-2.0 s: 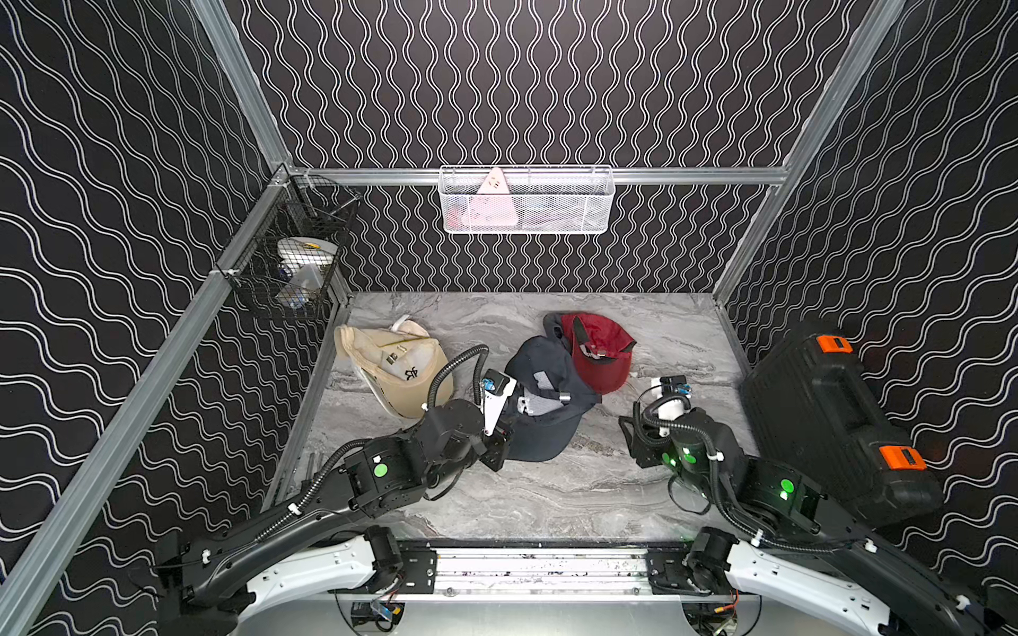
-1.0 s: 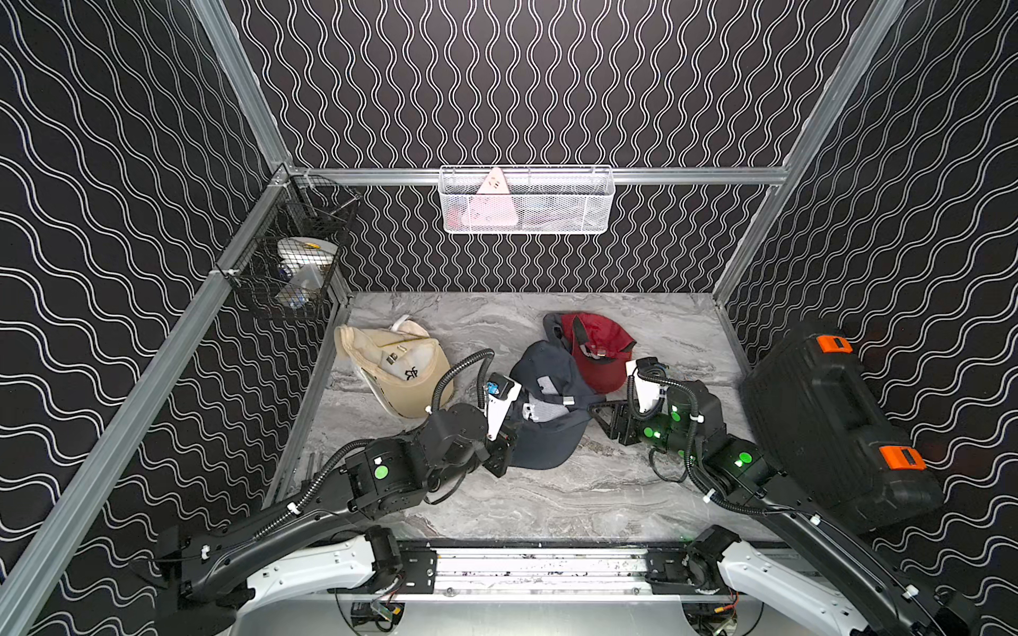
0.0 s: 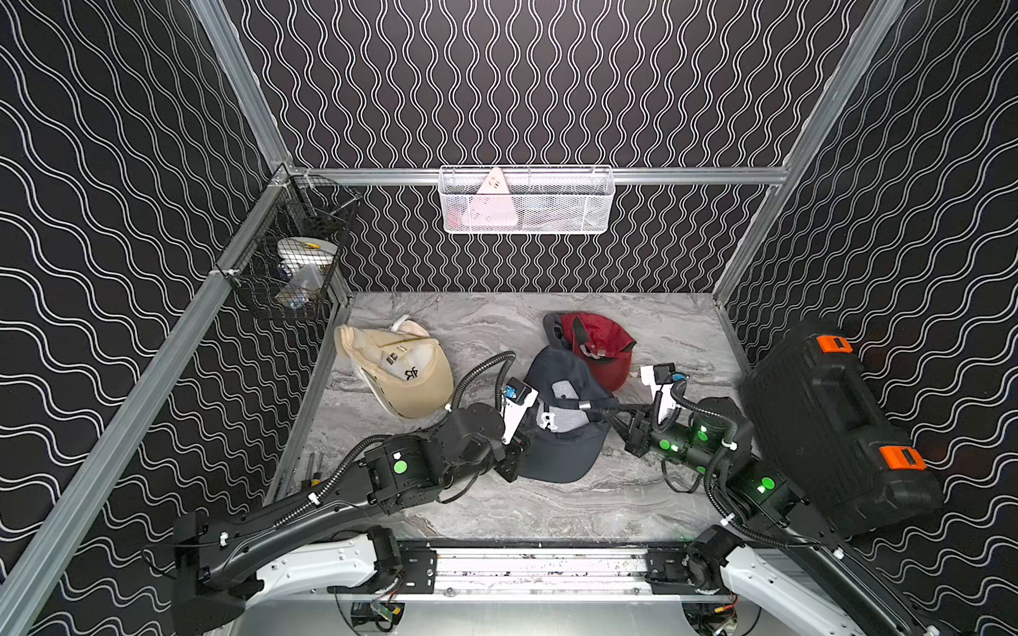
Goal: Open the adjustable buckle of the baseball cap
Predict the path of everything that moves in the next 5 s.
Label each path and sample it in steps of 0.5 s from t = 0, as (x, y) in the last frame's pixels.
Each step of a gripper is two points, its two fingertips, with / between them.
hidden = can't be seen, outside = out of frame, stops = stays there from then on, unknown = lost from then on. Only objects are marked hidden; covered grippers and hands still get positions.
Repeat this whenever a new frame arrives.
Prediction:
navy baseball cap: (560, 415) (560, 412) (567, 416) (571, 425) (569, 430) (570, 431) (571, 433) (569, 434) (574, 430) (577, 426) (585, 411)
robot's left gripper: (533, 432)/(535, 433) (527, 432)/(548, 454) (490, 408)/(518, 426) (541, 407)/(567, 429) (572, 407)/(599, 432) (581, 402)/(608, 427) (592, 405)/(602, 414) (593, 404)/(594, 405) (578, 410)/(580, 411) (562, 411)/(565, 414) (541, 414)/(564, 436)
robot's right gripper: (601, 408)/(602, 408) (602, 408)/(602, 408) (609, 401)/(610, 400) (599, 409)/(599, 408) (592, 412)/(592, 411) (588, 416)/(588, 415) (586, 421)/(586, 421) (587, 420)/(588, 419) (594, 412)/(594, 411) (595, 410)/(595, 409) (607, 396)/(608, 396)

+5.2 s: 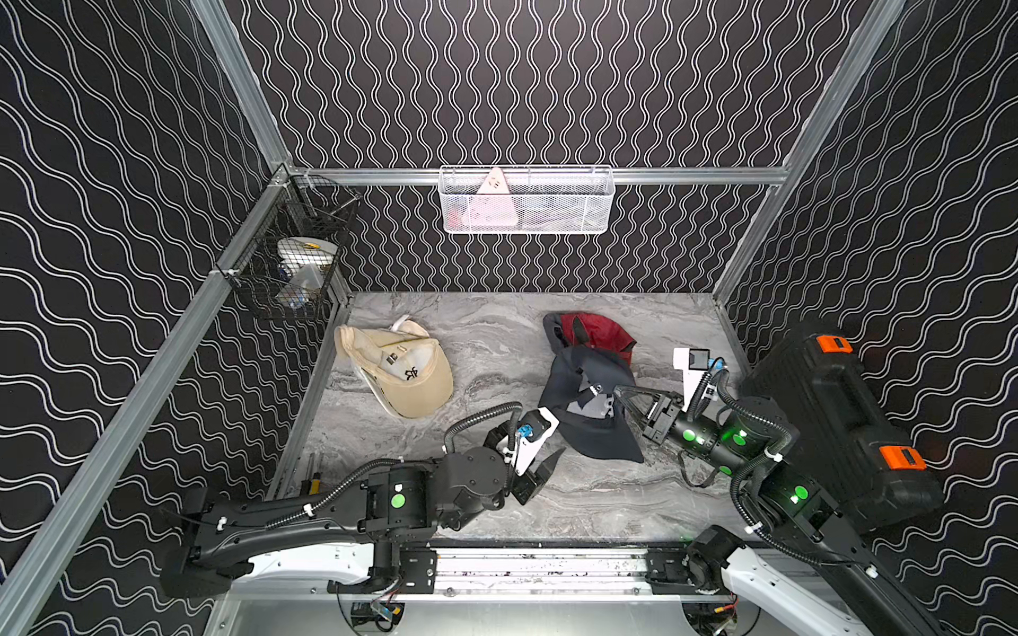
navy baseball cap: (590, 402) (579, 412) (578, 414) (579, 414) (579, 417) (579, 426) (583, 442) (581, 445) (570, 444) (580, 451) (579, 455)
robot's left gripper: (541, 424)/(564, 449) (558, 407)/(585, 436) (566, 394)/(592, 420) (576, 393)/(581, 398) (575, 399)/(578, 401) (582, 411)/(584, 414) (580, 416)/(582, 418) (578, 412)/(579, 415) (583, 408)/(584, 410) stops
robot's right gripper: (614, 388)/(615, 388) (608, 391)/(608, 391) (605, 396)/(605, 396) (609, 397)/(609, 396) (612, 397)/(613, 397) (612, 403)/(614, 402) (629, 415)/(636, 412) (622, 433)/(630, 427) (615, 440)/(623, 429) (609, 430)/(617, 419) (598, 427)/(605, 416)

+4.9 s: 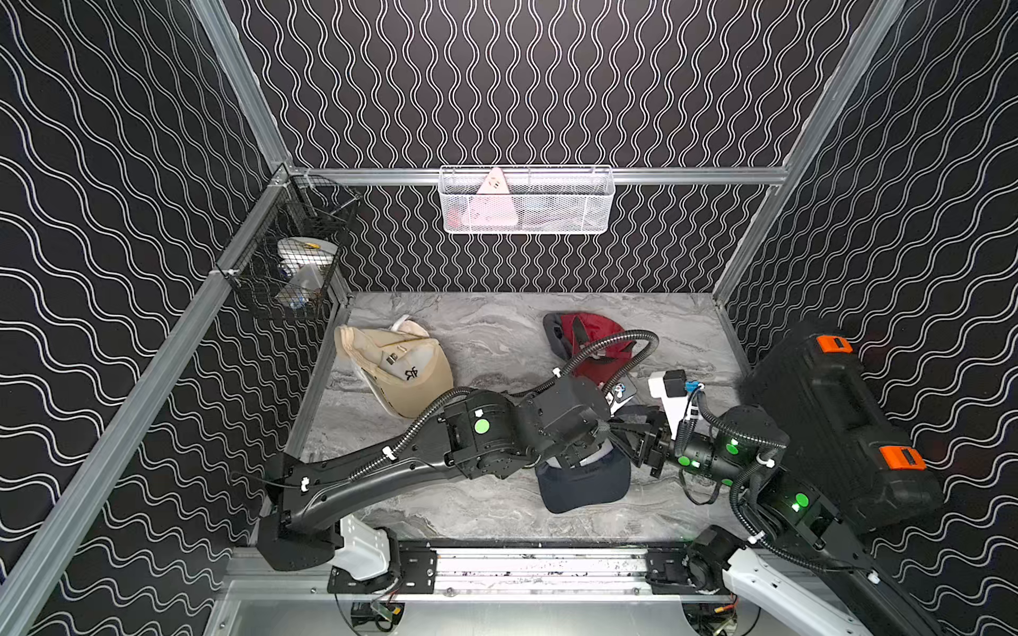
navy baseball cap: (582, 455) (568, 455) (577, 456) (580, 456) (582, 459) (585, 460) (590, 453) (578, 460) (535, 445) (516, 420) (482, 389)
robot's left gripper: (588, 413)/(589, 416) (589, 414)/(591, 416) (585, 419)/(586, 421) (587, 424)/(588, 426) (585, 426)/(587, 429) (581, 430)/(582, 432) (572, 431)/(573, 433) (567, 417)/(569, 419) (543, 382)/(545, 383) (516, 353)/(518, 354) (482, 327)/(484, 328)
robot's right gripper: (600, 426)/(608, 415) (583, 433)/(588, 425) (588, 423)/(590, 421) (591, 420)/(592, 419) (598, 413)/(599, 412) (608, 408)/(609, 407) (619, 403)/(620, 402) (606, 414)/(608, 413) (610, 421)/(619, 417) (626, 424)/(636, 421) (634, 427)/(644, 424)

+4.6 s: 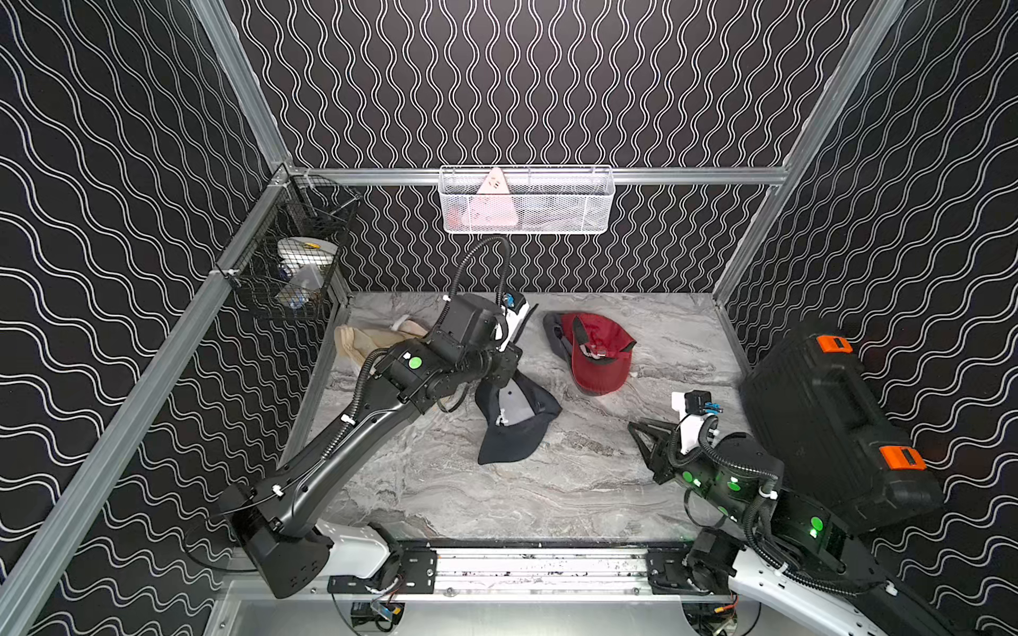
navy baseball cap: (514, 415) (474, 382) (433, 349) (410, 359) (410, 377) stops
robot's left gripper: (511, 348)/(513, 349) (473, 320)/(475, 320) (425, 277)/(427, 278) (368, 280)/(376, 279) (400, 273)/(439, 273) (487, 296)/(519, 306) (528, 317)/(557, 329) (543, 325)/(571, 334) (548, 333)/(574, 341) (556, 340)/(581, 347) (565, 342)/(589, 348)
robot's right gripper: (629, 425)/(639, 421) (635, 427)/(645, 424) (637, 431)/(647, 428) (635, 432)/(645, 429) (635, 432)/(646, 429) (646, 427)/(657, 424) (683, 425)/(698, 423) (694, 435)/(709, 434) stops

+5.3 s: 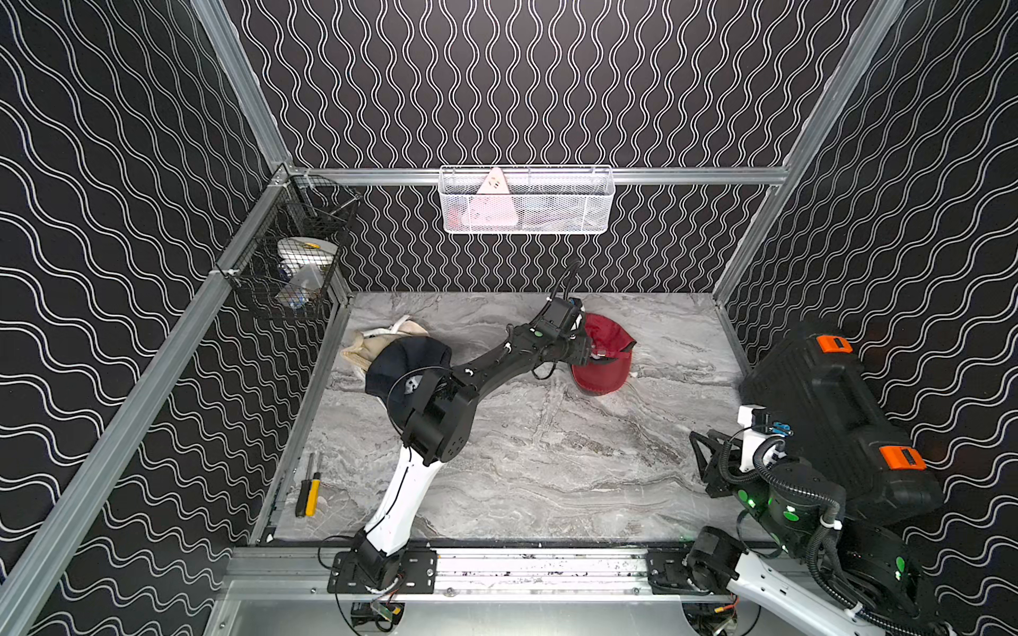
red baseball cap: (598, 350) (598, 351) (598, 350) (596, 355) (594, 360) (577, 379) (556, 394) (538, 406) (527, 415) (524, 420) (524, 423)
robot's left gripper: (567, 345)/(590, 351) (575, 350)/(590, 354) (583, 348)/(585, 348) (583, 346)/(585, 347) (573, 361)/(575, 362) (556, 393)/(558, 394) (533, 411)/(535, 412) (511, 418)/(513, 420) (497, 427)/(499, 429) stops
robot's right gripper: (691, 434)/(708, 432) (690, 434)/(707, 432) (688, 433)/(705, 432) (689, 432)/(706, 431) (687, 430)/(704, 429) (683, 429)/(700, 428) (654, 428)/(673, 425) (615, 427)/(634, 422) (594, 427)/(613, 419) (576, 429)/(594, 421) (561, 425)/(576, 419)

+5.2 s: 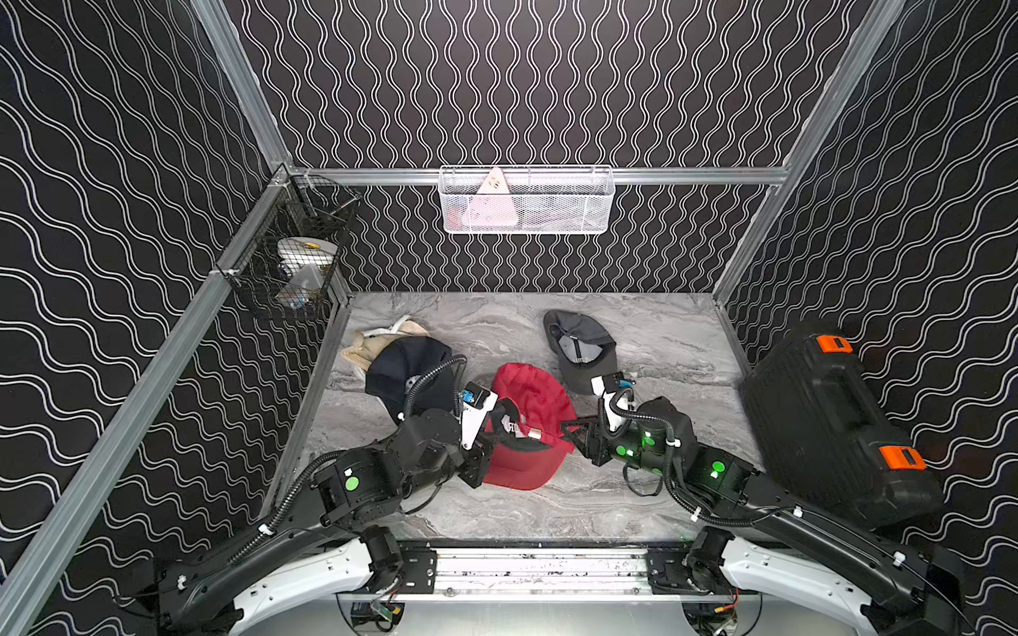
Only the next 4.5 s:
red baseball cap: (525, 425) (545, 421) (562, 420) (563, 423) (556, 423) stops
robot's left gripper: (499, 436)/(501, 438) (497, 435)/(516, 449) (499, 437)/(521, 454) (548, 446)/(571, 471) (574, 437)/(604, 464) (582, 433)/(610, 456) (593, 438)/(598, 442) (583, 428)/(604, 445) (587, 427)/(609, 446) (594, 428)/(611, 442)
robot's right gripper: (561, 425)/(570, 422) (583, 418)/(584, 418) (608, 417)/(609, 417) (601, 419)/(602, 419) (596, 418)/(596, 418) stops

